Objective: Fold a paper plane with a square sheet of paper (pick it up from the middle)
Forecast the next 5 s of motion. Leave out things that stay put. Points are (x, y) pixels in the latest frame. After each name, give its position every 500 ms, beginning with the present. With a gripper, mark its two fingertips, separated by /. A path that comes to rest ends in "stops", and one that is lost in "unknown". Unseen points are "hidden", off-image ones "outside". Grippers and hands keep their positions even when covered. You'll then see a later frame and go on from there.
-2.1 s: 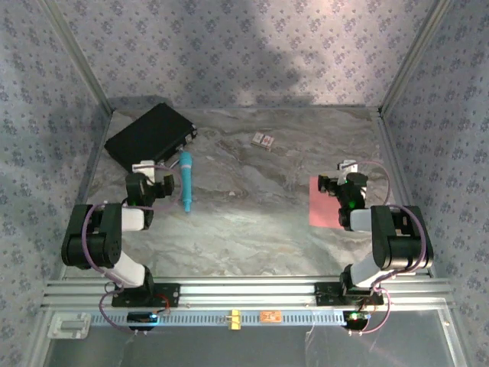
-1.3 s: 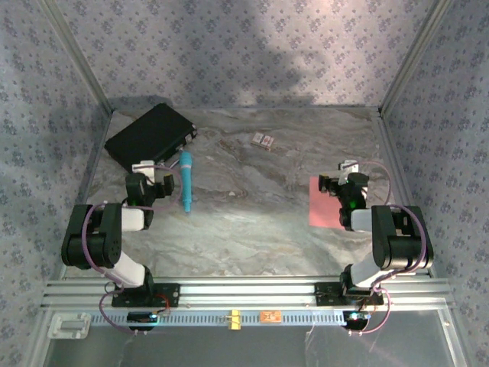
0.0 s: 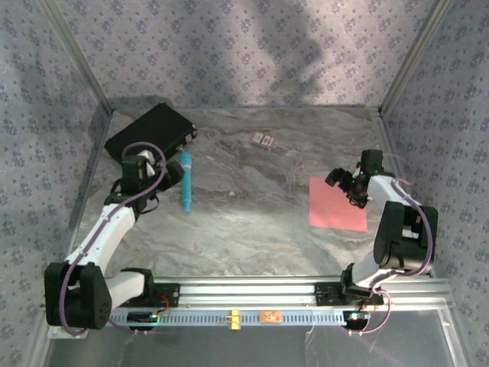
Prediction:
pink square paper sheet: (338, 203) (338, 203) (313, 201) (300, 203) (286, 205) (273, 206) (265, 209) (261, 210) (261, 210) (261, 210) (256, 211)
robot's left gripper: (158, 183)/(179, 169) (220, 192)/(244, 193) (213, 186)/(238, 188) (197, 189)/(221, 186) (189, 188)/(212, 182) (185, 191)/(208, 184) (185, 192)/(208, 184) (210, 190)/(234, 189) (236, 197)/(259, 199) (243, 206)/(265, 207) (239, 207)/(261, 210)
robot's right gripper: (330, 183)/(350, 198) (328, 188)/(348, 204) (307, 187)/(325, 204) (276, 190)/(294, 207) (284, 188)/(303, 203) (274, 191)/(292, 206) (262, 193)/(281, 208) (274, 182)/(293, 197) (297, 192)/(316, 209) (302, 194)/(320, 211) (301, 195)/(319, 212)

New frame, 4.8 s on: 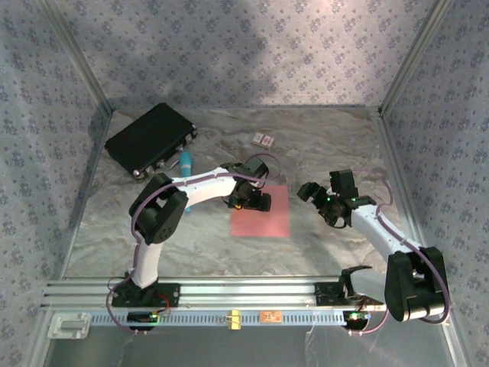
pink square paper sheet: (260, 210) (250, 211) stops
robot's left gripper: (242, 207)/(264, 209) (231, 207)/(253, 211) (229, 202)/(252, 204) (228, 206)/(252, 207) (230, 207)/(255, 207) (232, 207)/(257, 207) stops

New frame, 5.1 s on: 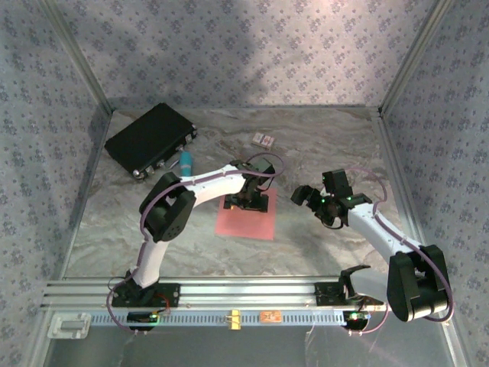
pink square paper sheet: (246, 211) (246, 211) (246, 211) (246, 209) (249, 200) (263, 197) (260, 202) (260, 206) (262, 209) stops
robot's left gripper: (234, 208)/(259, 210) (234, 209)/(258, 212) (236, 209)/(255, 211) (241, 208)/(250, 208) (244, 198)/(253, 196) (257, 196)/(264, 193) (254, 203)/(261, 200) (253, 206)/(260, 202) (254, 207)/(262, 204) (253, 212)/(261, 209) (249, 211)/(260, 208)
robot's right gripper: (295, 199)/(315, 214) (295, 199)/(315, 214) (295, 195)/(316, 209) (304, 191)/(326, 204) (308, 189)/(329, 202) (296, 188)/(313, 196) (289, 193)/(303, 199) (284, 196)/(298, 202) (282, 199)/(297, 205) (281, 200)/(296, 206) (278, 201)/(293, 207)

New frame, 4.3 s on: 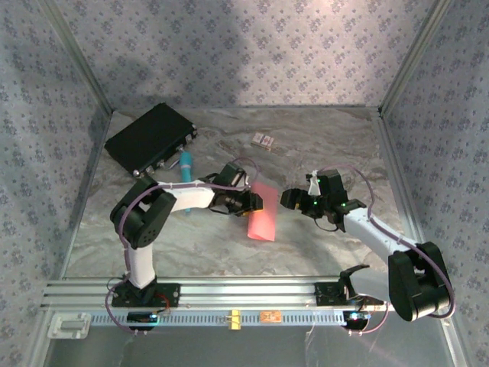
robot's left gripper: (254, 212)/(262, 209) (252, 212)/(262, 209) (243, 208)/(255, 205) (241, 209)/(252, 208) (241, 210)/(253, 210) (241, 210)/(252, 211) (240, 210)/(252, 211) (241, 210)/(252, 211) (241, 210)/(254, 209) (244, 210)/(255, 207) (247, 212)/(255, 210)
robot's right gripper: (281, 200)/(296, 206) (280, 201)/(294, 207) (276, 202)/(291, 208) (273, 203)/(288, 208) (272, 203)/(287, 208) (272, 203)/(288, 208) (272, 208)/(275, 209) (263, 213)/(263, 213) stops

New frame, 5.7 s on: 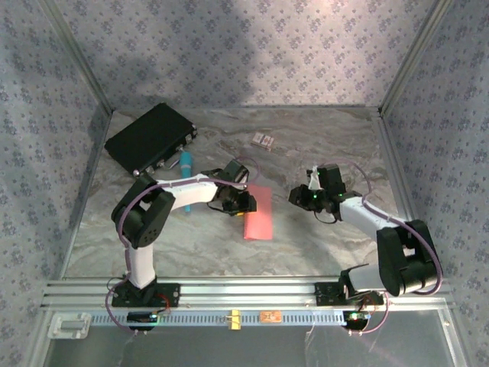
robot's right gripper: (289, 198)/(292, 199) (290, 201)/(293, 202) (289, 202)/(292, 203) (288, 202)/(291, 204) (287, 204)/(290, 205) (287, 204)/(290, 205) (286, 205)/(289, 206) (285, 205)/(289, 207) (285, 206)/(288, 207) (281, 207)/(282, 208) (264, 211)/(264, 211)

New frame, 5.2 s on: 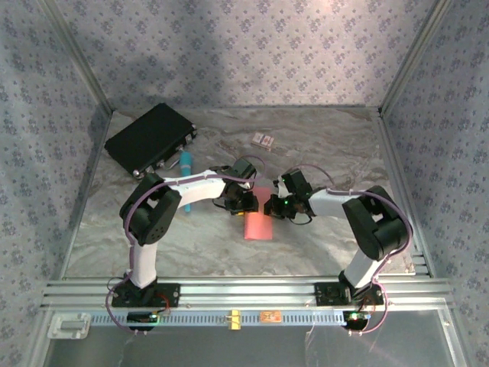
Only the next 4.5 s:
robot's left gripper: (244, 214)/(254, 212) (243, 211)/(255, 210) (255, 194)/(257, 193) (257, 205)/(257, 205) (252, 213)/(252, 213) (258, 212)/(258, 212) (255, 217)/(255, 217) (253, 219)/(253, 219) (257, 218)/(257, 218) (254, 224)/(254, 224)

